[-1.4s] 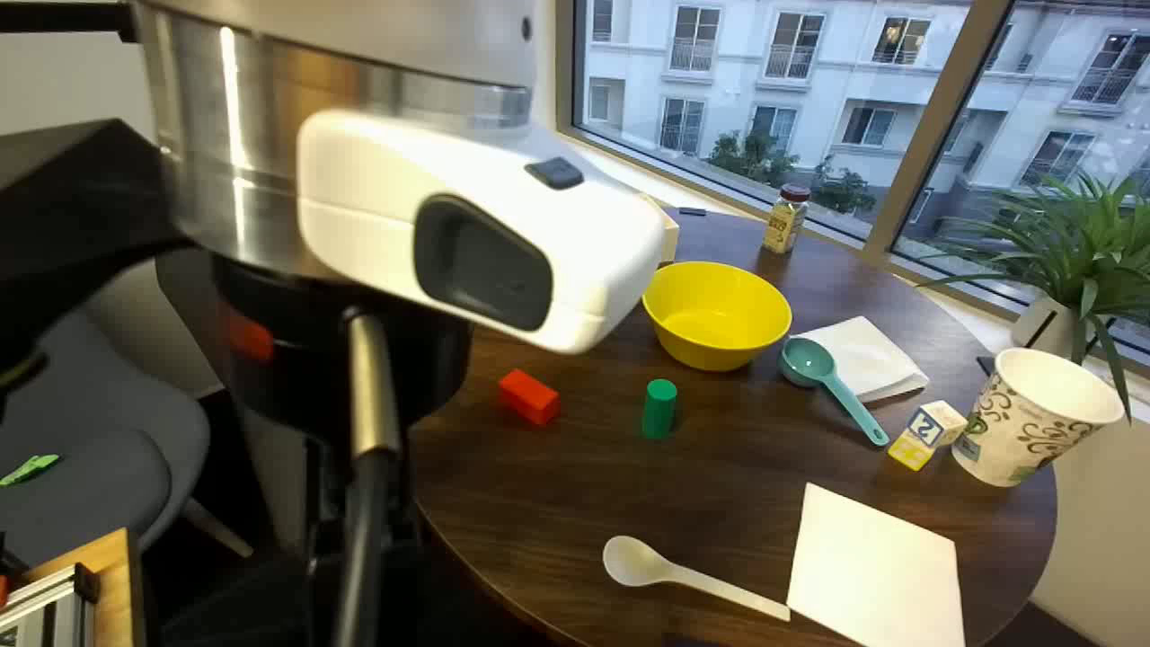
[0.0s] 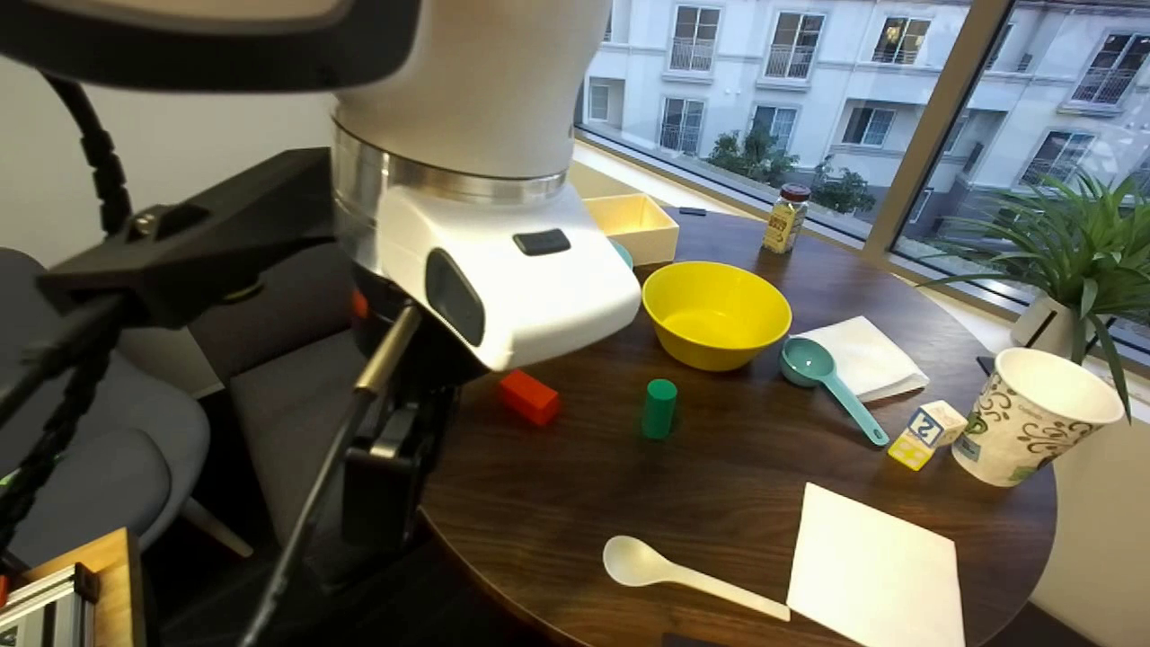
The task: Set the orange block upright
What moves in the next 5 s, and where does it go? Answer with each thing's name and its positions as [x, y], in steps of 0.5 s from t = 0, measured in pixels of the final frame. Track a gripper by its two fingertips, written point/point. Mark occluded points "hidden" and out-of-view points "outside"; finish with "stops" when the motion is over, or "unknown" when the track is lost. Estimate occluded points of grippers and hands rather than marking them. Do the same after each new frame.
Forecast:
gripper: [393, 546]/[438, 431] [469, 508]/[508, 417] [473, 502]/[510, 413] [492, 483]/[539, 402] [499, 468]/[555, 399] [523, 451]/[578, 390] [523, 444]/[573, 389] [532, 426]/[557, 400] [535, 417]/[553, 398] [533, 384]/[549, 364] [544, 397]/[558, 379]

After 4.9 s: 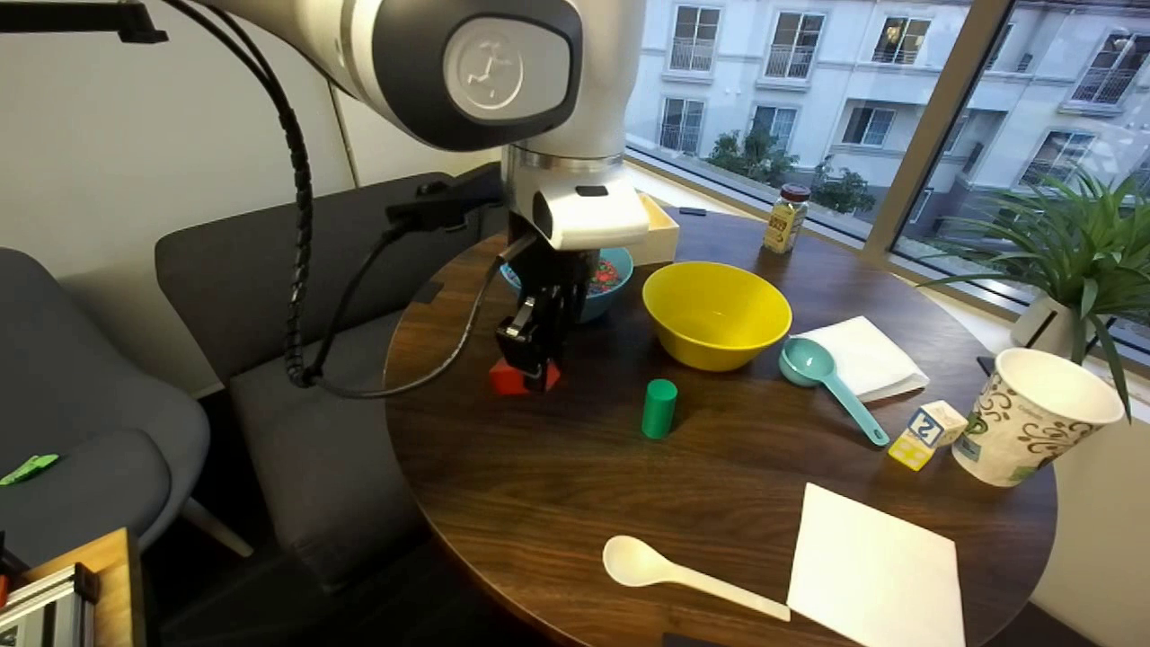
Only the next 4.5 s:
orange block: [525, 376] [546, 383] [567, 391] [571, 403] stops
gripper: [536, 391]/[551, 373] [559, 406]/[574, 389] [580, 396]/[595, 379] [580, 404]/[596, 387] [582, 406]/[597, 388] [580, 410]/[595, 393] [583, 409]/[597, 392] [570, 412]/[597, 380] [572, 397]/[614, 350] [550, 355]/[602, 303]

